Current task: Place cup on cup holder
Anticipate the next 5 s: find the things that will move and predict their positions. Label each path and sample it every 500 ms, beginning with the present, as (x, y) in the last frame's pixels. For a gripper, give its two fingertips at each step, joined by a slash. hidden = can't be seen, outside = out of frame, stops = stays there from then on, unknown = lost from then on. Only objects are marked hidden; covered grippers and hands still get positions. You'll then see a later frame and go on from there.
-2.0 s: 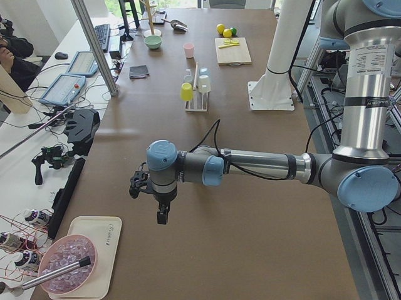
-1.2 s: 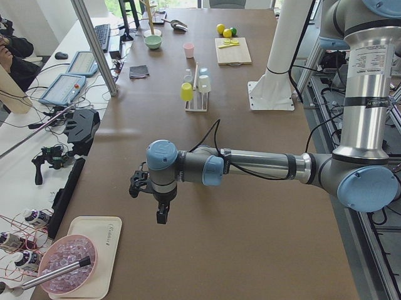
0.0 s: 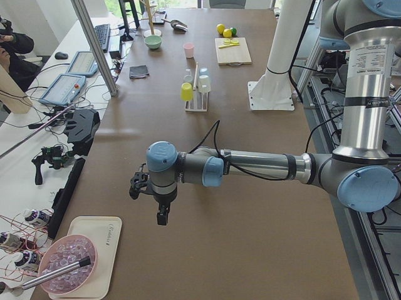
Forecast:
robot's left gripper: (165, 222)/(169, 199) (165, 222)/(169, 200) (165, 223)/(170, 201) (165, 223)/(170, 201) (162, 218)/(167, 197) (154, 194)/(161, 177) (148, 176)/(155, 160) (147, 170)/(155, 156) (154, 170)/(162, 156) (159, 172)/(168, 158) (163, 171)/(172, 157)
robot's right gripper: (202, 0)/outside outside (195, 2)/outside (190, 11)/(188, 4) (190, 19)/(187, 13) (188, 28)/(183, 20) (184, 34)/(178, 27) (184, 43)/(176, 37) (187, 48)/(177, 44) (191, 52)/(180, 49) (193, 53)/(182, 52)

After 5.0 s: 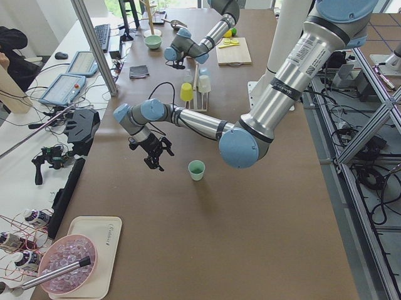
robot's left gripper: (163, 171)/(172, 157) (171, 171)/(180, 157) (179, 172)/(187, 158) (182, 173)/(190, 159) (183, 173)/(191, 159) (186, 175)/(194, 161) (188, 177)/(197, 164) (189, 178)/(198, 165) (191, 179)/(200, 165) stops

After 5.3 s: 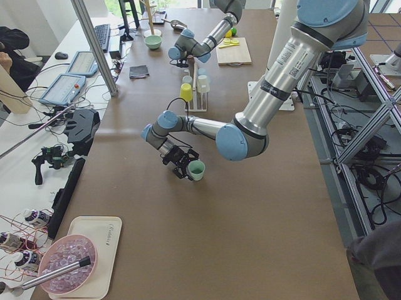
light green cup: (197, 170) (197, 170) (197, 170) (196, 168) (195, 165) (191, 160) (184, 154) (177, 152) (171, 150) (175, 133) (179, 114)
pink cup: (189, 51) (189, 51) (189, 51) (189, 51) (189, 51) (189, 51) (189, 50) (189, 49) (189, 48) (189, 41) (189, 33)
robot's left gripper: (193, 180)/(202, 167) (193, 180)/(202, 167) (193, 180)/(202, 167) (196, 179)/(203, 169) (195, 174)/(202, 164) (189, 170)/(196, 160) (180, 162)/(189, 153) (170, 162)/(180, 154) (163, 159)/(174, 152) (160, 143)/(172, 137) (162, 119)/(174, 113)
robot's right gripper: (195, 52)/(184, 51) (195, 51)/(184, 50) (195, 50)/(185, 49) (196, 50)/(185, 49) (196, 49)/(185, 48) (196, 49)/(186, 48) (196, 48)/(186, 47) (196, 48)/(186, 47) (195, 48)/(187, 47) (192, 42)/(184, 41) (193, 30)/(185, 29)

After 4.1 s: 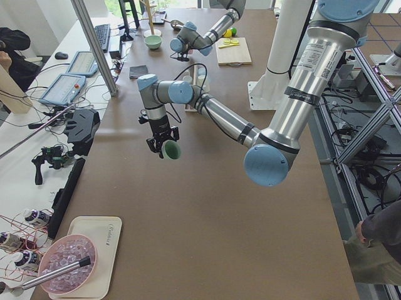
light green cup: (170, 150) (175, 131) (180, 111) (184, 97) hidden hidden hidden (221, 62) (229, 67) (225, 68) (217, 66)
pink cup: (189, 47) (189, 40) (189, 32) (188, 27) (187, 28) (185, 30) (182, 31) (180, 30) (178, 29) (177, 30) (176, 35)
robot's left gripper: (162, 158)/(174, 151) (160, 140)/(171, 134) (164, 115)/(175, 110) (177, 91)/(189, 86) (185, 75)/(196, 70) (191, 68)/(203, 64) (202, 65)/(213, 61) (214, 62)/(224, 58) (222, 71)/(231, 66) (219, 70)/(228, 66) (210, 68)/(219, 64)
robot's right gripper: (195, 48)/(186, 47) (192, 40)/(183, 39) (194, 29)/(186, 28) (195, 30)/(187, 29) (194, 32)/(186, 33) (189, 35)/(180, 36) (187, 37)/(178, 37) (185, 36)/(175, 36) (182, 35)/(173, 34) (182, 32)/(172, 31) (180, 40)/(171, 38)

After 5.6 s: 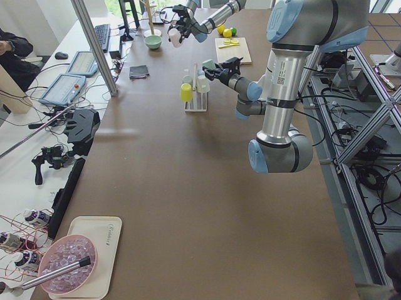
light green cup: (209, 66) (208, 67) (206, 69) (205, 71) (203, 74) (202, 75) (202, 77) (202, 81) (203, 85) (203, 90) hidden
pink cup: (175, 38) (177, 43) (179, 48) (180, 54) (181, 59) (181, 62) (182, 61) (184, 59) (184, 60) (183, 62) hidden
robot's left gripper: (202, 68)/(211, 64) (200, 70)/(209, 67) (199, 71)/(208, 68) (198, 72)/(206, 69) (196, 75)/(204, 71) (195, 77)/(203, 74) (195, 79)/(203, 75) (196, 80)/(203, 76) (196, 80)/(207, 75) (196, 78)/(207, 72) (190, 61)/(203, 56)
robot's right gripper: (178, 43)/(169, 41) (177, 41)/(167, 40) (181, 51)/(171, 48) (182, 62)/(173, 58) (184, 69)/(174, 64) (184, 69)/(174, 65) (187, 66)/(176, 62) (190, 64)/(179, 63) (187, 63)/(176, 61) (188, 66)/(176, 64) (187, 68)/(176, 67)

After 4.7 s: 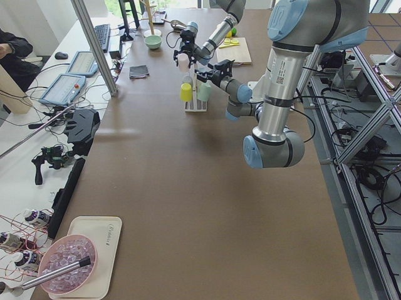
pink cup: (183, 62) hidden hidden hidden hidden (185, 66) (184, 66) (183, 66) (185, 71) (187, 76) (187, 76)
robot's left gripper: (195, 70)/(207, 65) (182, 55)/(195, 50) (153, 58)/(166, 55) (137, 76)/(149, 74) (131, 98)/(144, 96) (138, 133)/(151, 128) (149, 166)/(161, 155) (151, 188)/(161, 172) (158, 208)/(163, 187) (168, 221)/(171, 198) (172, 230)/(174, 207)
robot's right gripper: (188, 67)/(177, 66) (187, 69)/(176, 67) (189, 71)/(178, 70) (189, 72)/(178, 70) (189, 72)/(178, 70) (189, 71)/(178, 70) (188, 70)/(177, 68) (188, 70)/(177, 68) (190, 69)/(175, 67) (189, 68)/(174, 66) (182, 63)/(168, 61)

